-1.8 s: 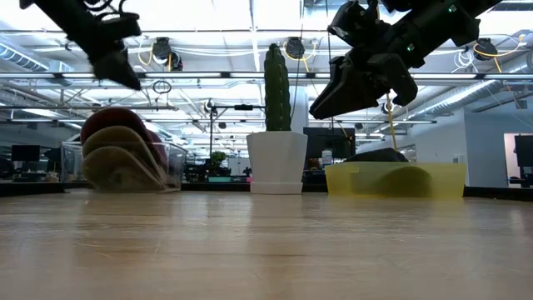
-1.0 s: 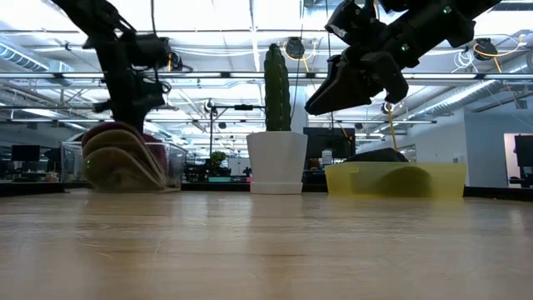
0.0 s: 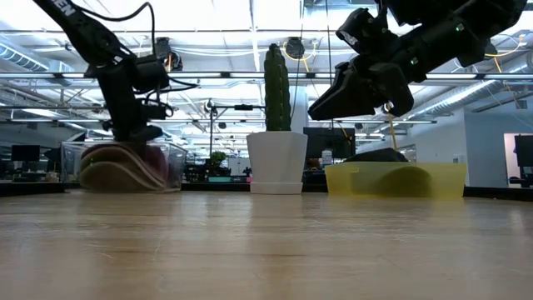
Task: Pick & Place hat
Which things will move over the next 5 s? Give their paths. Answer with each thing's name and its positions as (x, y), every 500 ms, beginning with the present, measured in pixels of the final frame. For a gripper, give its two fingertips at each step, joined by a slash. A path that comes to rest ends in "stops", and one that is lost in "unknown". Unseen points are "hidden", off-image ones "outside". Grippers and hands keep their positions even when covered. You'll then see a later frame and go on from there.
robot's left gripper: (135, 172)/(135, 172) (142, 162)/(142, 162) (136, 128)/(137, 129) (116, 140)/(117, 140) (126, 169)/(127, 170) (133, 152)/(133, 152) (136, 125)/(138, 125) (178, 86)/(179, 85) (149, 131)/(149, 131) (130, 166)/(131, 167) (123, 167)/(123, 169)

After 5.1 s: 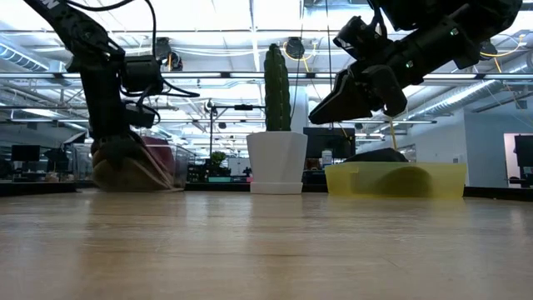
robot's left gripper: (122, 167)/(122, 169) (116, 169)/(116, 171) (150, 153)/(151, 153) (233, 78)/(233, 77) (227, 36)/(227, 34) (221, 27)/(221, 25) (221, 21)/(221, 18) (223, 7)/(223, 4) (224, 0)/outside (225, 2)/outside outside
robot's right gripper: (319, 118)/(318, 116) (319, 118)/(318, 116) (318, 118)/(317, 116) (354, 84)/(350, 87) (477, 51)/(455, 70) outside outside outside outside outside (417, 137)/(417, 137)

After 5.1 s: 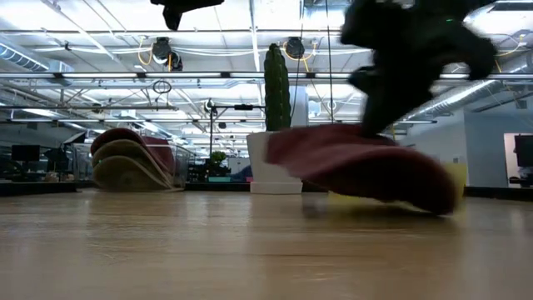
maroon visor hat: (362, 166) (304, 173) (257, 178) stops
robot's left gripper: outside (221, 7)/(220, 4) (208, 34)/(207, 31) (240, 64)/(240, 55) (281, 73)/(282, 74) (286, 136)/(289, 152) (272, 145)/(273, 170) (267, 156)/(268, 183) (261, 140)/(265, 167) (251, 150)/(255, 171) (249, 161)/(250, 163)
robot's right gripper: (369, 132)/(368, 132) (280, 138)/(280, 138) (276, 114)/(274, 115) (356, 89)/(349, 93) (385, 88)/(379, 91) (379, 61)/(375, 63) (380, 66)/(376, 69) stops

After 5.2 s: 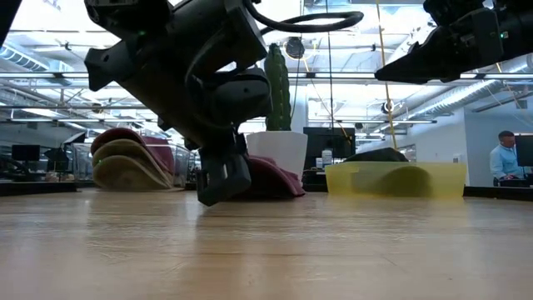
maroon visor hat: (254, 177) (242, 138) (192, 90) (142, 85) (122, 90) (124, 106) (134, 111) (137, 115) (137, 130) (136, 145) (135, 145)
robot's left gripper: (249, 159)/(250, 162) (232, 94)/(232, 96) (181, 27)/(181, 28) (148, 29)/(148, 29) (130, 50)/(130, 51) (133, 69)/(132, 69) (146, 79)/(146, 79) (147, 71)/(147, 71) (141, 101)/(141, 101) (131, 125)/(130, 127) (136, 118)/(134, 121)
robot's right gripper: (382, 70)/(378, 73) (383, 72)/(378, 74) (383, 72)/(379, 74) (384, 75)/(379, 75) (384, 75)/(379, 75) (388, 85)/(383, 86) stops

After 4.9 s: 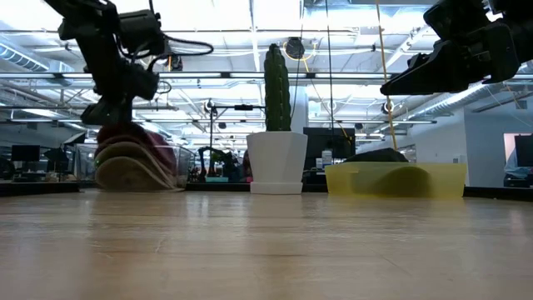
maroon visor hat: (135, 146) (133, 143) (133, 143) (134, 145) (135, 148) (136, 152) (135, 151) (135, 149) (136, 154) (137, 157) (139, 161)
maroon visor hat: (135, 156) (135, 156) (135, 156) (135, 157) (135, 158) (136, 160) (136, 159) (136, 159) (136, 160) (137, 164) (137, 168)
robot's left gripper: (131, 122)/(130, 125) (130, 118)/(128, 121) (133, 113)/(125, 128) (140, 90)/(139, 95) (137, 97)/(137, 97) (135, 135)/(135, 135) (134, 138)/(135, 138) (131, 117)/(132, 117) (129, 143)/(130, 144) (129, 162)/(129, 162) (129, 164)/(129, 164)
robot's right gripper: (390, 84)/(384, 86) (390, 84)/(384, 86) (389, 84)/(384, 86) (390, 84)/(384, 86) (390, 84)/(384, 86) (389, 84)/(384, 86) (390, 84)/(384, 86) (389, 84)/(384, 87) (389, 91)/(384, 94) (383, 93)/(378, 95) (383, 100)/(377, 101)

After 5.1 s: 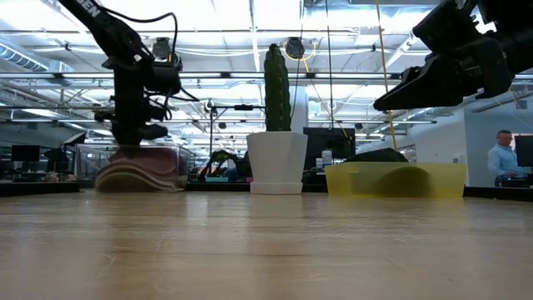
robot's left gripper: (125, 167)/(126, 167) (119, 166)/(119, 166) (113, 154)/(114, 155) (133, 119)/(134, 119) (89, 138)/(90, 138) (81, 144)/(81, 144) (76, 145)/(76, 145) (84, 154)/(85, 154) (84, 153)/(86, 154) (88, 154)/(90, 154) (74, 147)/(75, 147)

